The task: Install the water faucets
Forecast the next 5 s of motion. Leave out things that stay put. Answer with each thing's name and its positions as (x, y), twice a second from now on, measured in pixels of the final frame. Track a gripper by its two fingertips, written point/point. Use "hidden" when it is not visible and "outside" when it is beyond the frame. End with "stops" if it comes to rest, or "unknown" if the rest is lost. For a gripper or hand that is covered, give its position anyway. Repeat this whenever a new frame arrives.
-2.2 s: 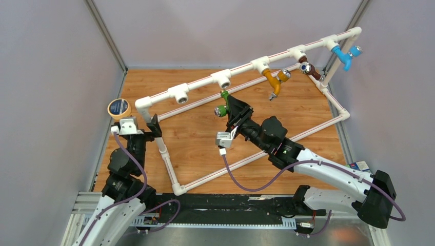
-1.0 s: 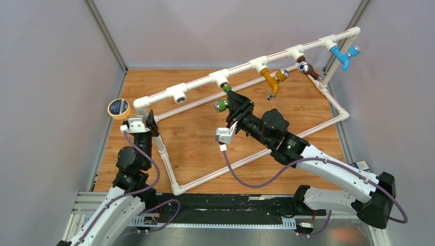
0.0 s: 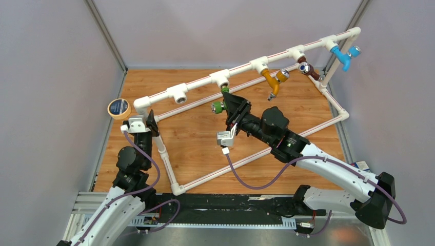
green faucet: (222, 101) (222, 101) (223, 101) (224, 100) (225, 98) (224, 97) (224, 96) (226, 95) (229, 94) (232, 93) (233, 94)
robot's right gripper: (224, 98)/(224, 95) (225, 97)/(225, 94) (225, 97)/(225, 93) (228, 95)/(228, 91) (228, 95)/(228, 91) (227, 94)/(227, 90) (225, 94)/(227, 89) (223, 92)/(227, 87) stops

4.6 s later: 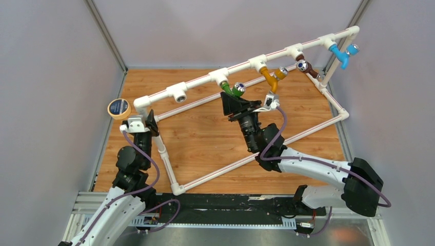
green faucet: (232, 92) (234, 94) (236, 98) (236, 99) (236, 99) (236, 99) (236, 99) (235, 98) (231, 98) (226, 98) (227, 101)
robot's right gripper: (224, 92)/(228, 92) (222, 90)/(224, 94) (228, 93)/(231, 99) (238, 97)/(246, 102) (242, 117)/(261, 100) (238, 110)/(238, 97) (231, 102)/(227, 94) (227, 91)/(226, 88) (222, 92)/(225, 87) (221, 88)/(225, 89) (223, 91)/(234, 95)

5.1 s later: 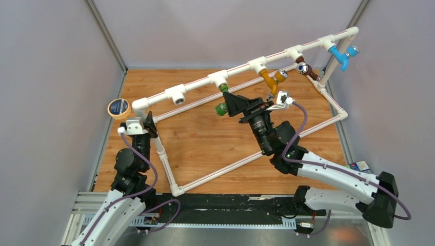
robot's right gripper: (225, 93)/(238, 96) (237, 113)/(258, 93) (237, 111)/(234, 97) (228, 103)/(223, 94) (222, 96)/(227, 91) (225, 90)/(228, 95) (239, 101)/(250, 105) (242, 119)/(257, 99) (234, 104)/(232, 91) (229, 94)/(232, 87) (223, 92)/(227, 95)

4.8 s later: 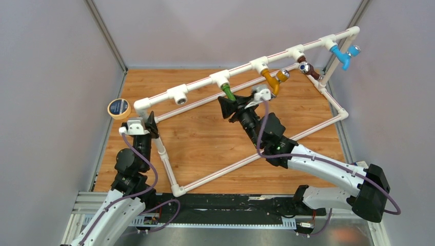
robot's right gripper: (221, 96)/(229, 94) (242, 81)/(243, 93) (244, 97)/(266, 89) (241, 108)/(245, 89) (228, 100)/(226, 90) (223, 95)/(229, 91) (239, 82)/(244, 93) (242, 102)/(265, 89) (237, 108)/(241, 92) (227, 98)/(232, 89) (223, 94)/(228, 96)

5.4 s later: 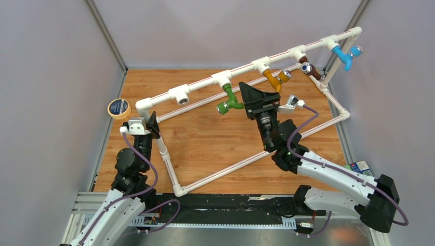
robot's right gripper: (240, 83)/(243, 93) (240, 107)/(263, 89) (236, 112)/(237, 96) (226, 99)/(226, 90) (226, 92)/(231, 90) (228, 89)/(231, 92) (243, 95)/(264, 88) (233, 115)/(244, 94) (221, 103)/(235, 90) (232, 89)/(234, 92) (237, 84)/(259, 75)

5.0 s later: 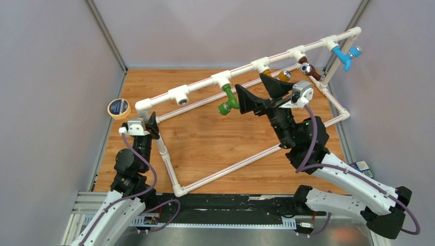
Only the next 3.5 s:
green faucet: (230, 101) (230, 101) (230, 101) (226, 101) (223, 100) (218, 93) (214, 91) (212, 92)
white pipe frame with faucets: (248, 111) (248, 111) (248, 111) (247, 112) (244, 112) (242, 108) (239, 105) (238, 106)
robot's left gripper: (147, 112)/(153, 112) (147, 112)/(153, 112) (147, 111)/(153, 111) (146, 112)/(153, 111) (140, 112)/(146, 111) (138, 105)/(145, 104) (118, 99)/(136, 92) (112, 126)/(130, 118)
robot's right gripper: (237, 85)/(260, 74) (237, 111)/(242, 92) (228, 104)/(226, 91) (225, 103)/(231, 94) (222, 103)/(244, 91) (253, 118)/(277, 107) (273, 120)/(297, 119) (295, 119)/(319, 120)

